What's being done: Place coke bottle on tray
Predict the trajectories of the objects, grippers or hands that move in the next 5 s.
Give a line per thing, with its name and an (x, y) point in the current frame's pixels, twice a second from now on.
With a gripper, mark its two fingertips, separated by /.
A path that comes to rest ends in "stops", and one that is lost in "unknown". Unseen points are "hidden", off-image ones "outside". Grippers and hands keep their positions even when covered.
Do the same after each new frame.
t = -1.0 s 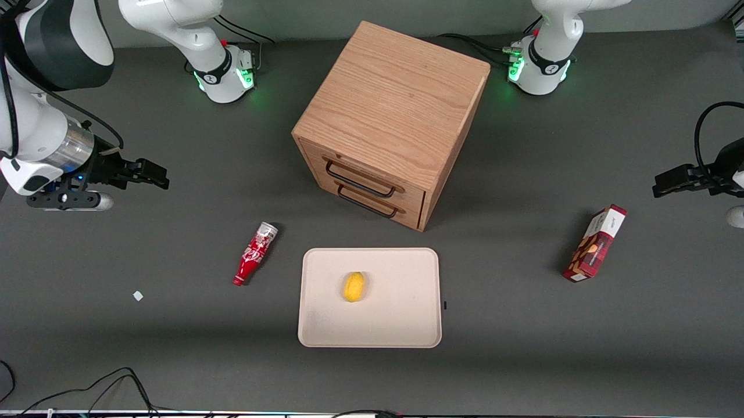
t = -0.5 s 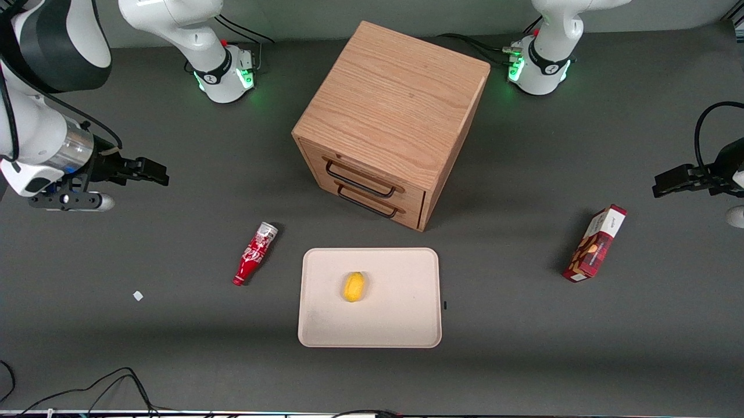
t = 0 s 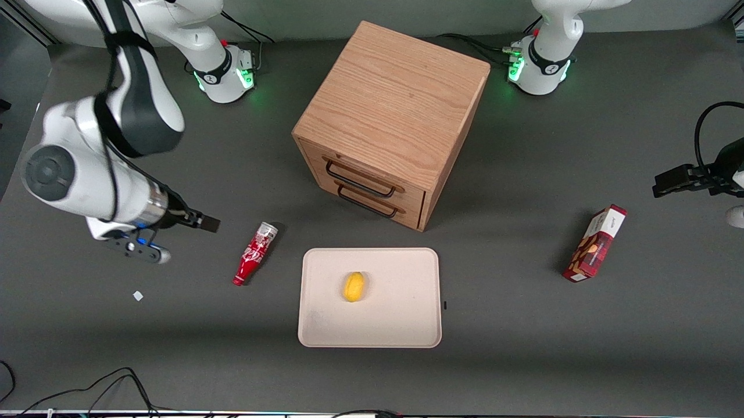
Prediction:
red coke bottle: (256, 253) (256, 253) (256, 253) (256, 253) (256, 253) (256, 253) (240, 251) (212, 237) (185, 221) (239, 266) (282, 296)
gripper: (183, 215)/(217, 227) (218, 233)/(246, 248) (236, 237)/(262, 251) (242, 241)/(268, 254) (247, 245)/(271, 257) (252, 249)/(267, 256) (250, 251)/(264, 258) (205, 233)/(222, 241) (175, 208)/(196, 216) (234, 261)/(255, 267) (281, 294)/(301, 293)

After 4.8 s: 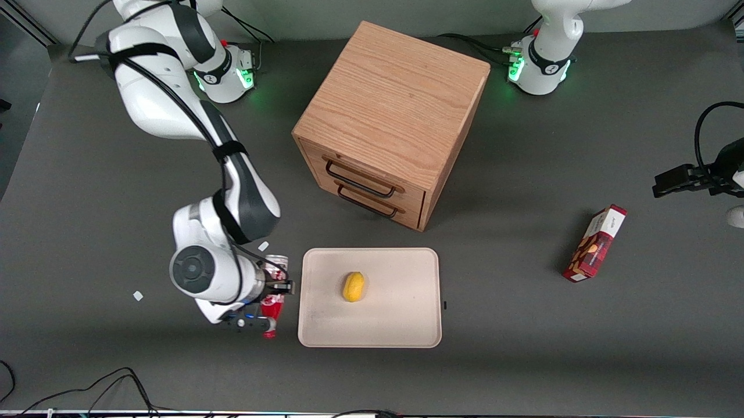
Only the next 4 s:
red coke bottle: (274, 295) (297, 298) (312, 301) (315, 302) stops
gripper: (266, 288)/(286, 289) (297, 296)/(316, 295) (305, 298)/(323, 297) (304, 301)/(325, 300) (297, 302)/(328, 300) (296, 302)/(328, 300) (293, 301)/(325, 300) (245, 278)/(280, 280) (176, 233)/(214, 233)

